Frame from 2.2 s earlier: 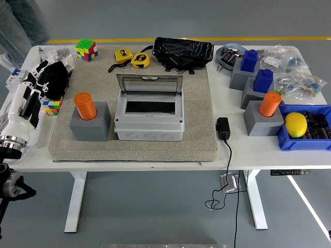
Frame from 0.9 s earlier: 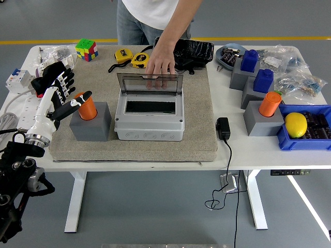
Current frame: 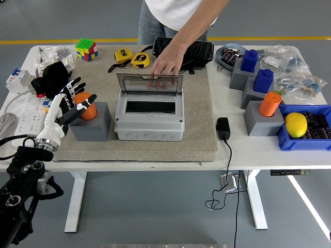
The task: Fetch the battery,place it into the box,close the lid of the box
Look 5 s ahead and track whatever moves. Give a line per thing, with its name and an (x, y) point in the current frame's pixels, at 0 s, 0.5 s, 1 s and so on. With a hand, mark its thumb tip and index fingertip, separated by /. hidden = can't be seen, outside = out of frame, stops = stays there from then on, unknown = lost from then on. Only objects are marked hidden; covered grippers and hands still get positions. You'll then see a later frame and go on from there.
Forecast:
orange cylindrical battery: (85, 106) (85, 106) (86, 106) (86, 106) (86, 106) (87, 106) (87, 107) (83, 108) (79, 107) (76, 104) (78, 82)
gray block with round hole: (90, 121) (90, 121) (91, 121) (91, 121) (91, 121) (91, 121) (91, 121) (88, 124) (85, 126) stops
white and black robot hand: (96, 96)/(80, 78) (101, 95)/(85, 77) (109, 100)/(94, 78) (111, 100)/(96, 79) (112, 100)/(98, 81) (113, 100)/(100, 89) (113, 101)/(99, 95) (109, 100)/(94, 97) (105, 96)/(89, 93) (102, 90)/(86, 89) (111, 78)/(91, 66)

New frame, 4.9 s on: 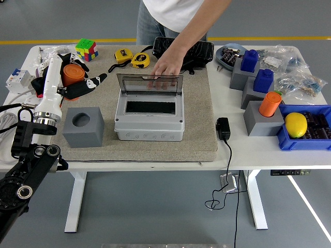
orange cylindrical battery: (73, 82) (99, 81) (127, 107) (133, 103) (137, 99) (143, 98) (152, 103) (160, 101) (159, 102) (159, 104) (161, 105)
white and black robot hand: (106, 75)/(84, 64) (131, 92)/(118, 75) (151, 122)/(146, 102) (158, 117)/(152, 98) (159, 113)/(155, 95) (164, 112)/(160, 94) (176, 116)/(170, 97) (185, 114)/(178, 96) (183, 115)/(176, 96) (185, 117)/(177, 98) (189, 117)/(179, 100)

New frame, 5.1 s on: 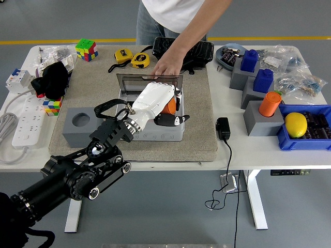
orange cylindrical battery: (161, 105) (160, 107) (158, 112) (158, 109) (161, 108) stops
tinted transparent box lid: (150, 84) (150, 84) (150, 81) (150, 83) (150, 84) (150, 84) (150, 84) (149, 91) (149, 100) (151, 106) (151, 106)
white and black robot hand: (189, 117)/(179, 100) (189, 119)/(177, 102) (192, 113)/(177, 93) (198, 103)/(184, 61) (195, 94)/(180, 51) (177, 90)/(160, 57) (155, 87)/(136, 65) (147, 110)/(132, 86) (141, 128)/(131, 101) (127, 104)/(116, 77) (82, 40)/(67, 14)
human hand on the right: (153, 74)/(149, 87) (153, 74)/(148, 87) (153, 74)/(150, 87) (154, 74)/(150, 87) (153, 74)/(150, 88) (150, 71)/(150, 88) (147, 68)/(149, 88) (143, 67)/(147, 89) (140, 69)/(145, 91) (129, 57)/(137, 72) (108, 32)/(123, 36)
human hand on the left: outside outside outside outside outside outside (99, 5)/(100, 8) (94, 4)/(95, 8) (93, 3)/(94, 6) outside outside

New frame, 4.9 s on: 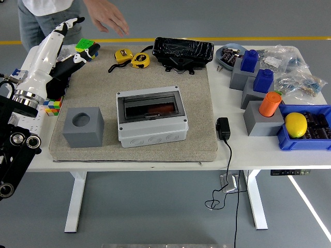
white and black robot hand: (99, 45)/(84, 19) (24, 29)/(13, 4) (13, 53)/(13, 15) (33, 41)/(46, 37) (33, 41)/(47, 38) (31, 40)/(45, 36) stops

